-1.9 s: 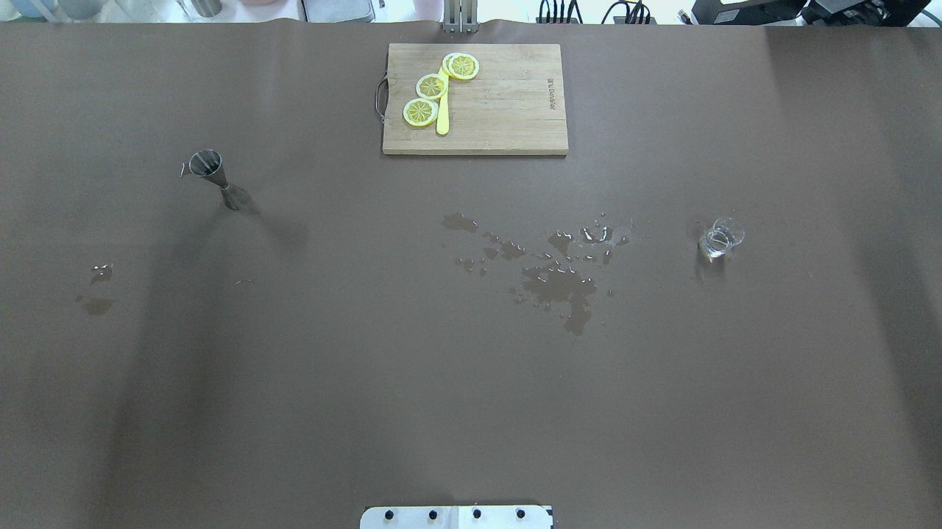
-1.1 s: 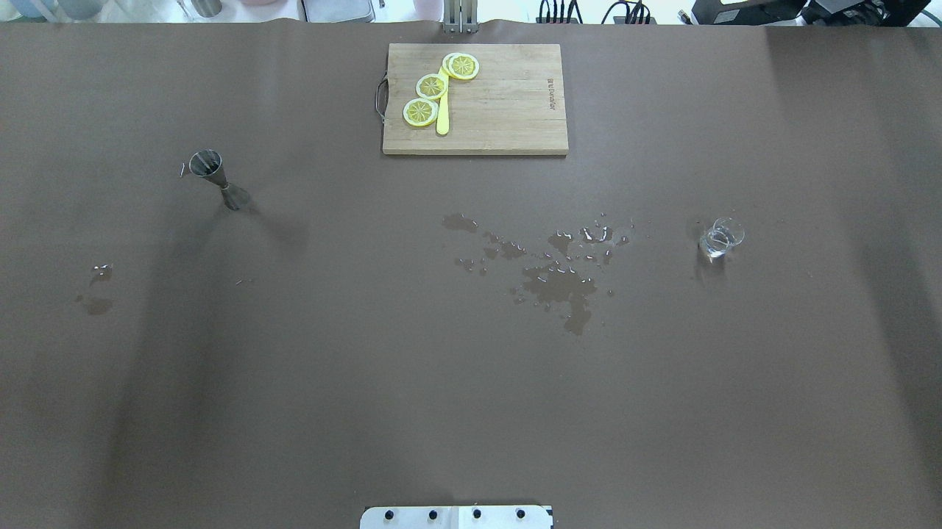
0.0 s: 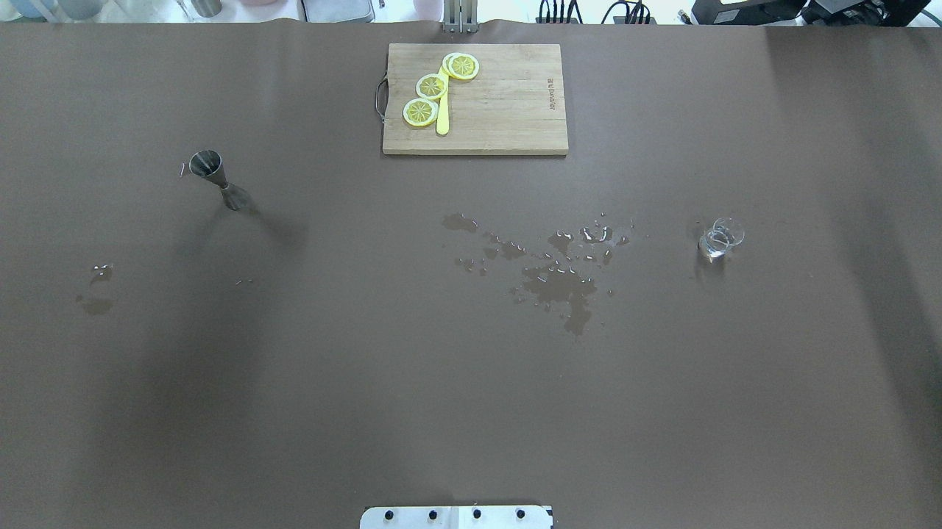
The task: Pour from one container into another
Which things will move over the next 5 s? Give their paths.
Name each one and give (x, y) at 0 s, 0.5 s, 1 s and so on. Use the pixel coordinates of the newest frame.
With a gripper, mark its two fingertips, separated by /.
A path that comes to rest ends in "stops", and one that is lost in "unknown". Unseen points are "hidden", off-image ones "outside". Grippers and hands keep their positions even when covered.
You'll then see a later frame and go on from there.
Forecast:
robot's left gripper: outside outside (16, 183)/(89, 174) (136, 264)/(207, 250) (148, 262)/(209, 249) (181, 259)/(237, 251) (199, 233)/(253, 226) (204, 205)/(257, 197) (194, 192)/(246, 184) (196, 185)/(244, 177) (198, 182)/(240, 175)
robot's right gripper: outside outside outside outside outside outside outside outside (917, 243)/(921, 199) (845, 247)/(854, 201) (823, 239)/(830, 191)

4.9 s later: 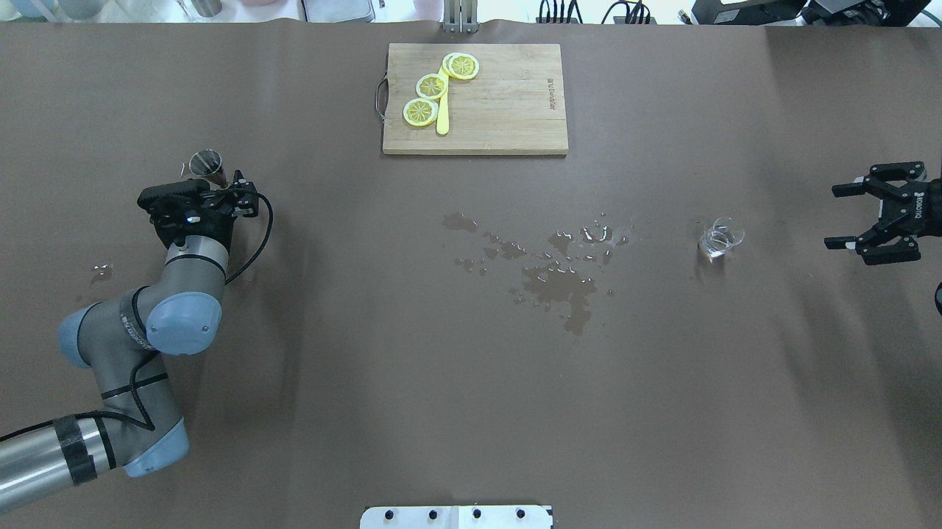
steel jigger: (219, 179) (219, 179) (219, 179) (218, 178) (211, 171) (198, 135) (232, 111) (283, 108) (337, 114) (373, 119) (395, 130)
robot's left gripper: (197, 182)/(241, 175) (200, 176)/(235, 170) (207, 174)/(238, 169) (208, 174)/(234, 170) (211, 164)/(223, 162) (200, 125)/(213, 123) (244, 103)/(257, 105) (327, 99)/(340, 105) (365, 114)/(376, 120) (375, 118)/(386, 125) (386, 125)/(397, 133)
robot's right gripper: (825, 242)/(833, 193) (818, 235)/(824, 186) (816, 245)/(818, 193) (823, 271)/(815, 220) (806, 264)/(796, 214) (793, 268)/(778, 219) (783, 278)/(764, 230) (770, 275)/(751, 227) (760, 266)/(743, 218) (745, 260)/(730, 212) (730, 257)/(716, 210)

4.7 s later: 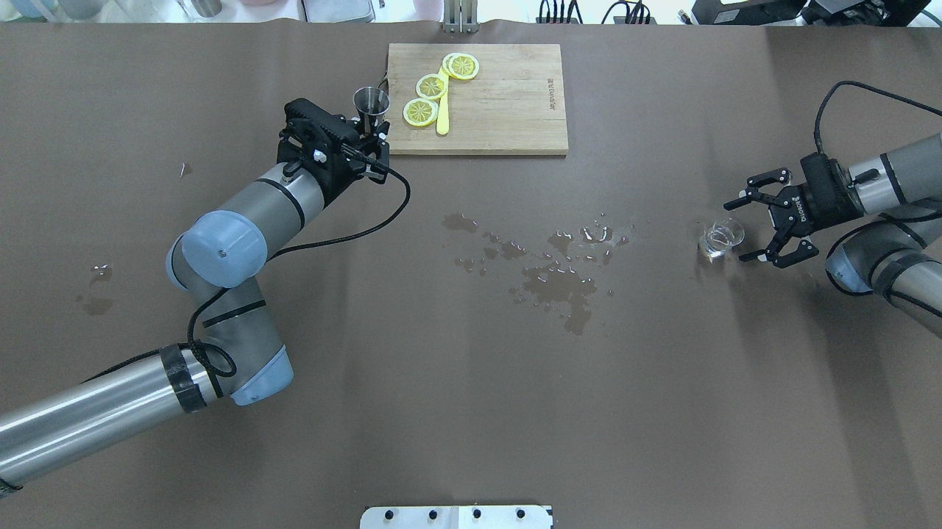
steel jigger: (375, 121) (414, 138) (469, 179) (492, 206) (506, 221) stops
small glass measuring cup: (720, 238) (720, 238) (720, 238) (719, 237) (717, 236) (717, 235) (717, 225) (713, 198) (707, 168) (702, 137) (665, 143)
robot's left gripper: (379, 122)/(390, 129) (412, 135)/(423, 143) (474, 183)/(484, 191) (499, 209)/(507, 219) (517, 228)/(525, 238) stops
robot's right gripper: (737, 257)/(723, 210) (726, 259)/(712, 212) (722, 260)/(709, 215) (717, 257)/(706, 217) (711, 250)/(705, 226) (711, 250)/(705, 226) (709, 244)/(704, 220) (703, 206)/(699, 181) (702, 162)/(701, 134) (682, 156)/(687, 126) (656, 177)/(657, 144)

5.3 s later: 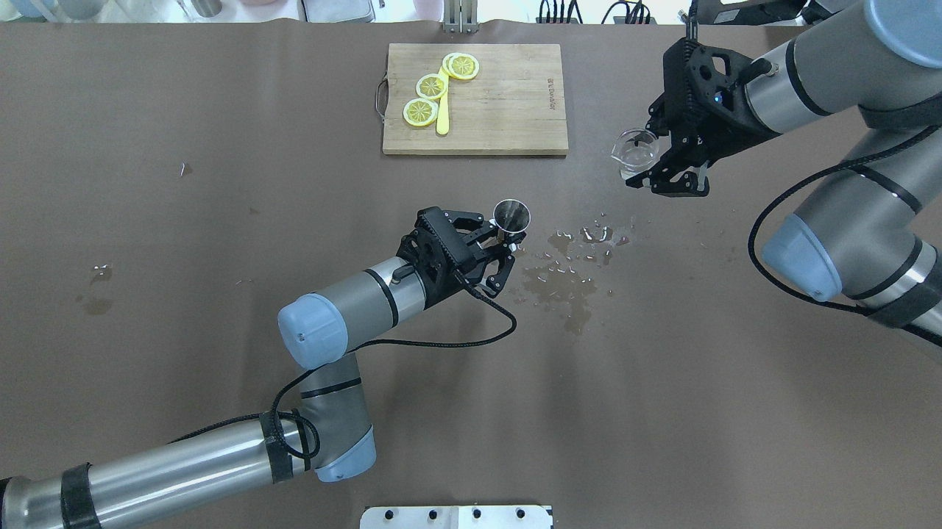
small glass measuring cup: (637, 153) (633, 153) (626, 154) (611, 153) (597, 154) (584, 160) (568, 171) (560, 178) (556, 189) (555, 203) (559, 204)
robot's right gripper: (632, 183)/(631, 150) (628, 184)/(626, 151) (621, 186)/(619, 154) (605, 186)/(605, 154) (591, 190)/(591, 159) (587, 195)/(585, 163) (574, 205)/(571, 173) (568, 211)/(565, 178) (566, 222)/(563, 190) (571, 235)/(565, 204) (577, 231)/(570, 200)

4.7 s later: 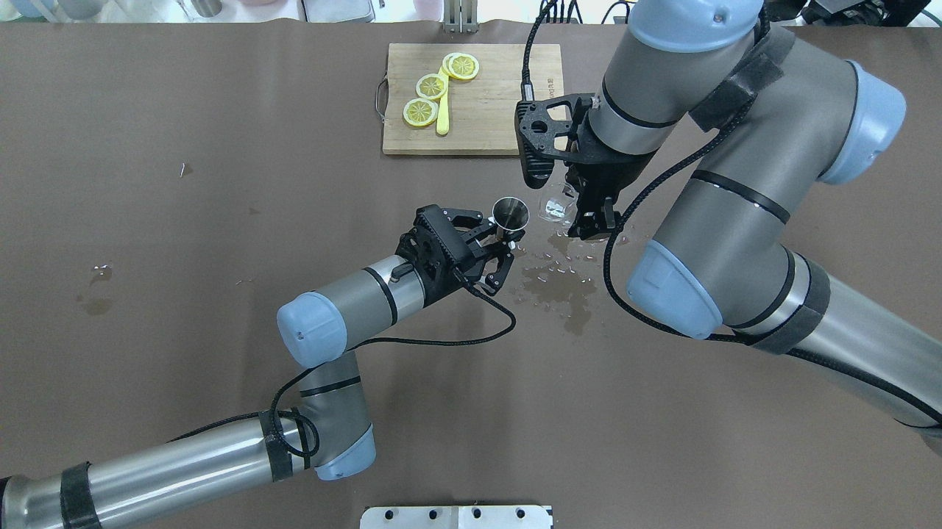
small glass measuring cup: (558, 206) (560, 202) (562, 206) (559, 204) (555, 201) (551, 200) (545, 198) hidden hidden hidden (531, 187)
robot's right gripper: (575, 234)/(568, 203) (577, 230)/(571, 198) (582, 235)/(576, 203) (581, 235)/(576, 203) (572, 229)/(567, 198) (574, 229)/(570, 199) (569, 230)/(566, 199) (563, 228)/(560, 198) (563, 225)/(560, 195) (560, 224)/(557, 194) (549, 225)/(546, 194)

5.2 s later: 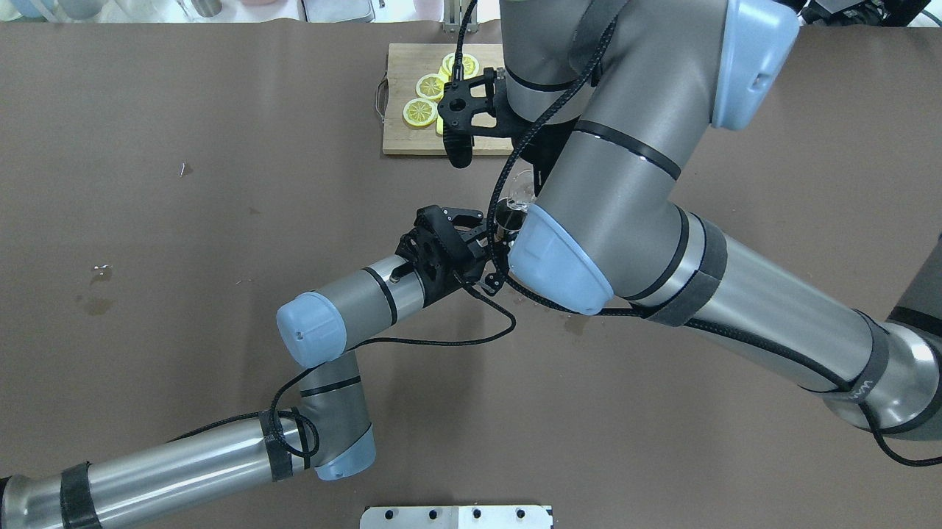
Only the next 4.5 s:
steel jigger: (509, 222) (509, 222) (501, 215) (446, 163) (391, 111) (330, 100) (209, 84) (182, 72) (167, 82) (147, 93)
small glass measuring cup: (531, 187) (562, 188) (602, 176) (612, 168) (622, 160) (632, 169) (661, 196) (671, 208) (654, 211) (640, 221)
robot's left gripper: (516, 222)/(524, 233) (516, 222)/(524, 233) (502, 209)/(510, 220) (477, 176)/(485, 187) (406, 107)/(416, 118) (305, 92)/(315, 102) (221, 76)/(233, 85) (195, 61)/(208, 69) (178, 71)/(191, 74) (150, 84)/(164, 83)
robot's right gripper: (550, 225)/(547, 193) (583, 223)/(579, 191) (623, 204)/(618, 171) (634, 196)/(631, 164) (618, 191)/(619, 161) (633, 204)/(633, 175) (651, 218)/(651, 190) (661, 226)/(662, 201) (648, 226)/(649, 202) (633, 233)/(633, 209)

